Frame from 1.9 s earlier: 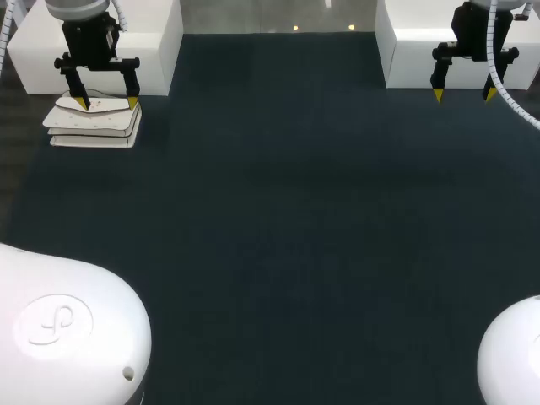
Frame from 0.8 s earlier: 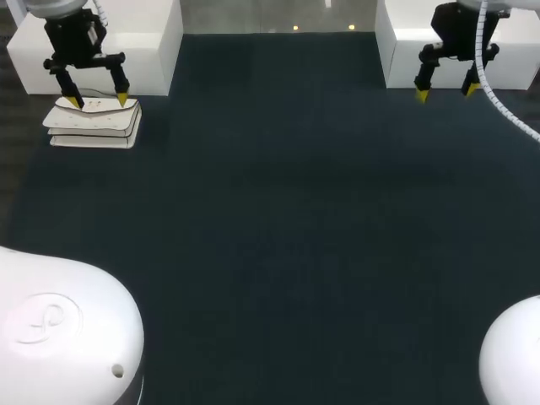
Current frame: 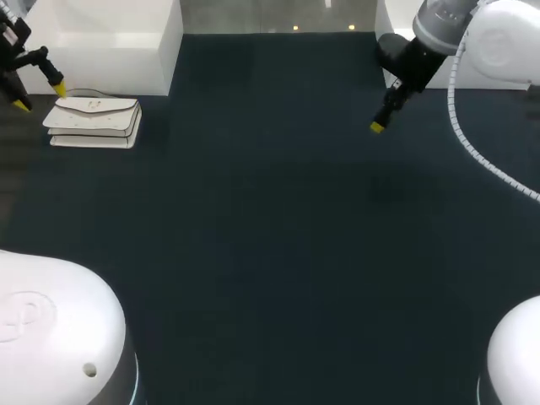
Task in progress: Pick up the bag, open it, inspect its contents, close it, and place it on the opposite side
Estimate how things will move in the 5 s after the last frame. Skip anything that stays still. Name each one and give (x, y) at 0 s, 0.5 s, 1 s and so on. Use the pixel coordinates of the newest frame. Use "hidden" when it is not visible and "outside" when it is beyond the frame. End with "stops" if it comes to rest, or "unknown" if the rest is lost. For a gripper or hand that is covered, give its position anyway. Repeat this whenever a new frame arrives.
white handbag: (93, 121) (93, 121) (93, 121) (93, 121) (93, 121) (93, 121) (93, 121) (95, 121) (107, 127) (127, 136) (136, 139)
robot's left gripper: (43, 97) (33, 105) (32, 108) (31, 108) (25, 102) (30, 102) (42, 106) (50, 111) (61, 120) (88, 128) (92, 129)
robot's right gripper: (388, 113) (376, 122) (367, 126) (365, 125) (353, 133) stops

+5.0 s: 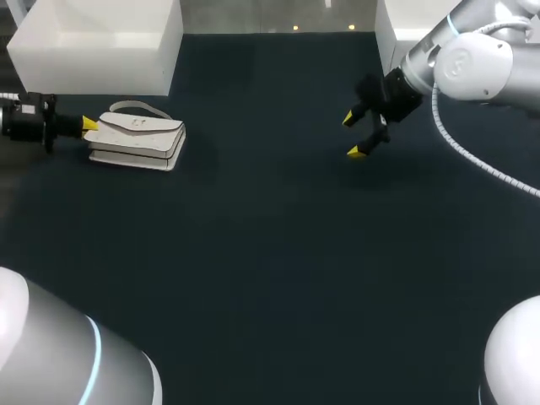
white handbag: (136, 139) (154, 147) (175, 148) (191, 147) (212, 146) (234, 145) (253, 146) (263, 147) (266, 147) stops
robot's left gripper: (92, 129) (111, 134) (133, 134) (146, 137) (171, 138) (192, 142) (212, 142) (222, 144) (213, 144) (215, 144) (224, 139)

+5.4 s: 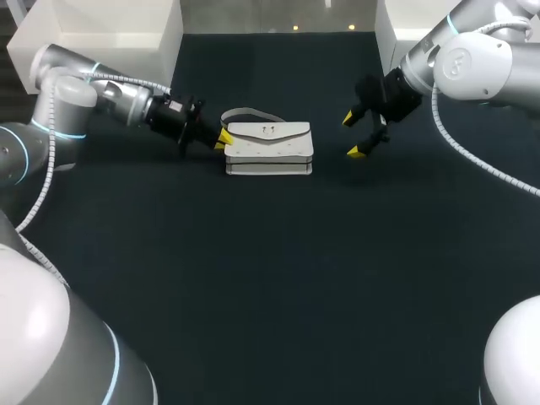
white handbag: (269, 147) (279, 147) (285, 147) stops
robot's left gripper: (226, 141) (238, 141) (242, 142) (232, 135) (205, 119) (191, 102) (199, 96) (207, 96) (211, 92) (222, 92) (234, 98)
robot's right gripper: (352, 135) (352, 135) (352, 135) (352, 135) (343, 120) (334, 125) (328, 131) (321, 138) (316, 138) (311, 151) (313, 149)

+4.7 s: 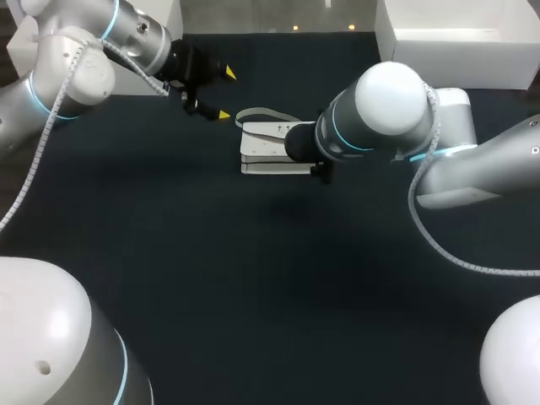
robot's left gripper: (227, 95) (236, 100) (239, 101) (242, 102) (250, 111) (254, 125) (260, 133) (263, 134) (267, 132) (269, 130) (270, 112)

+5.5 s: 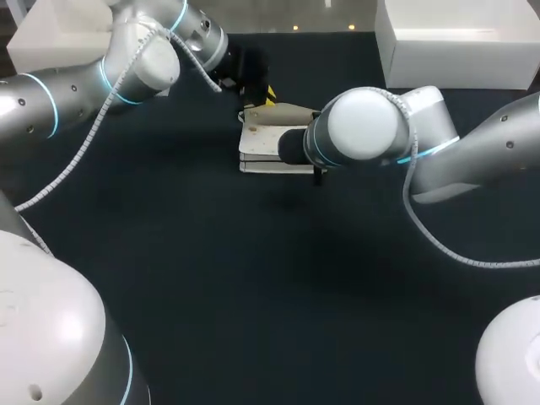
white handbag: (283, 140) (283, 141) (283, 141) (283, 140) (283, 138) (281, 134) (276, 129) (272, 124) (270, 122) (269, 121) (267, 119)
robot's left gripper: (269, 98) (266, 107) (269, 110) (271, 110) (271, 109) (271, 100) (266, 87) (257, 81) (253, 80) (253, 79) (250, 77)
robot's right gripper: (310, 150) (310, 150) (310, 150) (310, 150) (310, 150) (301, 146) (303, 129) (301, 113) (297, 104) (294, 102) (289, 109)

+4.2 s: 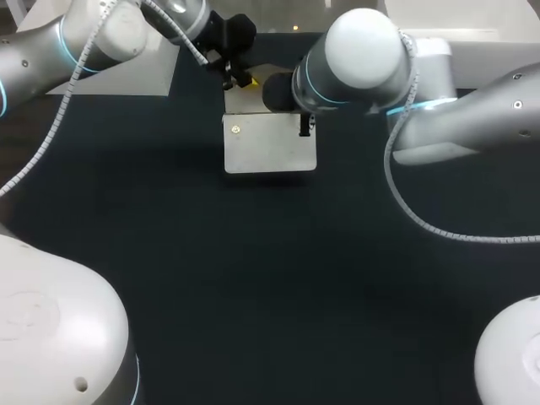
robot's right gripper: (295, 102) (291, 103) (289, 116) (288, 117) (286, 124) (287, 129) (286, 129) (286, 129) (286, 124) (286, 109) (284, 108)

